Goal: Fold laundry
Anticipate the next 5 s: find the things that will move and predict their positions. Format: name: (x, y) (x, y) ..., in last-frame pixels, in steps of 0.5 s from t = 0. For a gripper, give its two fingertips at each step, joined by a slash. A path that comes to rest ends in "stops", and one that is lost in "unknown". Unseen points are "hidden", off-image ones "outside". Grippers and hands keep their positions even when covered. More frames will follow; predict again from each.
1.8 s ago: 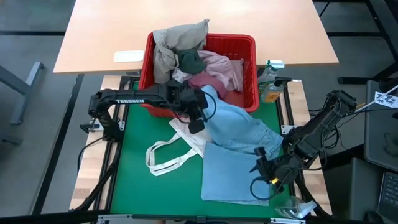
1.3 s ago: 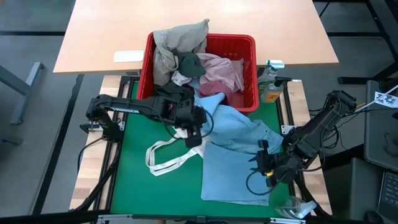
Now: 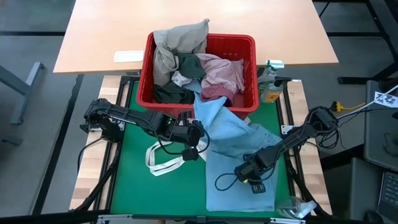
light blue jeans: (237, 156) (238, 162) (235, 163) (234, 164) (233, 164) (233, 164) (233, 164) (233, 164) (233, 163) (230, 162) (228, 161)
robot's left gripper: (200, 137)/(200, 137) (198, 144)/(198, 145) (196, 159)/(196, 160) (197, 171)/(197, 172) (197, 167)/(198, 174) (205, 145)/(206, 151) (208, 99)/(210, 104) (210, 98)/(211, 103) (210, 100)/(210, 101) (196, 101)/(196, 101) (160, 113)/(160, 113)
robot's right gripper: (252, 183)/(251, 177) (260, 189)/(256, 184) (257, 175)/(254, 169) (255, 171)/(252, 165) (255, 170)/(252, 164) (256, 170)/(253, 164) (256, 170)/(252, 164) (255, 170)/(252, 164) (255, 169)/(251, 163) (251, 165)/(249, 158) (255, 153)/(253, 147)

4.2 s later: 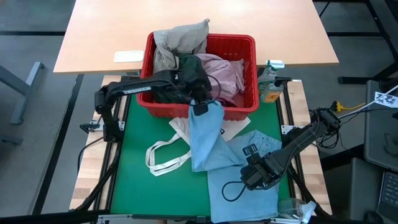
light blue jeans: (233, 163) (228, 161) (227, 161) (226, 161) (224, 170) (224, 170) (226, 168) (226, 166) (225, 164) (224, 163) (223, 160)
robot's left gripper: (209, 99)/(209, 99) (183, 106)/(183, 106) (159, 112)/(159, 112) (159, 115)/(159, 115) (140, 162)/(140, 162) (155, 154)/(155, 154) (166, 139)/(166, 139) (164, 136)/(164, 136) (150, 131)/(150, 131) (146, 128)/(146, 128) (148, 117)/(148, 117)
robot's right gripper: (254, 169)/(251, 163) (252, 158)/(250, 152) (254, 154)/(253, 148) (267, 155)/(266, 149) (269, 156)/(268, 151) (269, 153)/(267, 148) (255, 150)/(253, 144) (240, 133)/(241, 128) (239, 135)/(240, 129) (238, 141)/(239, 135) (238, 126)/(239, 120)

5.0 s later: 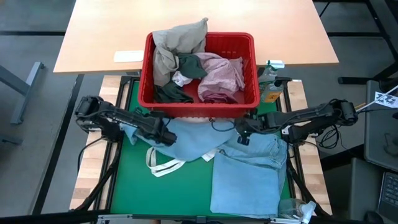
robot's left gripper: (148, 117)/(148, 117) (148, 106)/(148, 106) (145, 102)/(145, 102) (145, 102)/(145, 102) (145, 103)/(145, 103) (146, 103)/(146, 103) (144, 103)/(144, 103) (143, 104)/(145, 105) (141, 107)/(145, 111) (140, 111)/(143, 116) (133, 115)/(137, 119)
robot's right gripper: (238, 126)/(239, 120) (237, 116)/(240, 111) (235, 121)/(237, 116) (233, 122)/(235, 117) (231, 147)/(230, 142) (232, 158)/(233, 152) (241, 173)/(238, 168) (240, 170)/(238, 165) stops

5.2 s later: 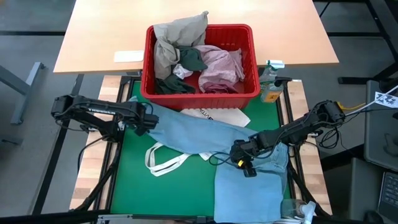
light blue jeans: (223, 160) (223, 160) (223, 160) (223, 160) (224, 161) (226, 163) (228, 164) (230, 165) stops
robot's left gripper: (126, 118)/(130, 122) (126, 119)/(131, 122) (125, 116)/(130, 120) (125, 115)/(129, 117) (126, 125)/(127, 125) (144, 143)/(144, 143) (173, 141)/(173, 141) (178, 136)/(178, 136) (180, 134)/(180, 134) (180, 136)/(180, 136) (180, 138)/(180, 138)
robot's right gripper: (238, 169)/(236, 163) (237, 168)/(236, 163) (237, 167)/(235, 162) (236, 167)/(235, 161) (236, 167)/(234, 161) (225, 165)/(224, 159) (213, 162)/(212, 155) (199, 146)/(200, 140) (194, 144)/(195, 138) (193, 141)/(194, 134) (194, 147)/(194, 141)

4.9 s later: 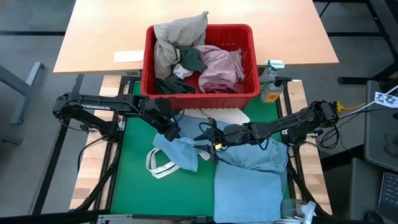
robot's left gripper: (180, 138)/(180, 138) (180, 137)/(180, 138) (181, 128)/(183, 130) (180, 127)/(182, 131) (175, 143)/(177, 147) (198, 147)/(199, 152) (205, 150)/(204, 155) (206, 150)/(206, 151) (210, 152)/(210, 152) (208, 155)/(208, 156) (209, 153)/(209, 158)
robot's right gripper: (194, 147)/(194, 140) (193, 144)/(193, 141) (201, 135)/(201, 135) (214, 126)/(214, 125) (220, 119)/(221, 118) (223, 119)/(224, 118) stops

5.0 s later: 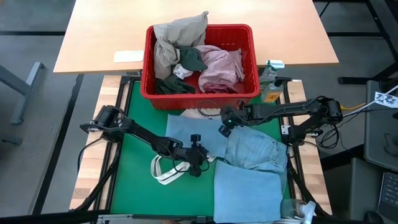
light blue jeans: (234, 163) (234, 163) (234, 163) (234, 163) (234, 163) (234, 163) (234, 163) (231, 162) (225, 161) stops
white tote bag: (202, 139) (202, 139) (202, 139) (202, 139) (202, 139) (202, 139) (201, 139) (198, 138) (188, 138) stops
robot's left gripper: (209, 153)/(209, 158) (189, 151)/(189, 156) (166, 158)/(167, 162) (157, 148)/(159, 152) (161, 147)/(166, 153) (164, 142)/(170, 147) (166, 144)/(168, 145) (157, 141)/(157, 142) (148, 139)/(148, 139) (143, 138)/(144, 139) (143, 141)/(145, 143)
robot's right gripper: (223, 120)/(226, 116) (221, 133)/(223, 127) (219, 149)/(219, 142) (219, 153)/(219, 146) (219, 153)/(219, 146) (219, 153)/(219, 146) (221, 157)/(221, 150) (220, 156)/(219, 149) (230, 158)/(230, 152) (236, 161)/(235, 155) (234, 161)/(234, 155)

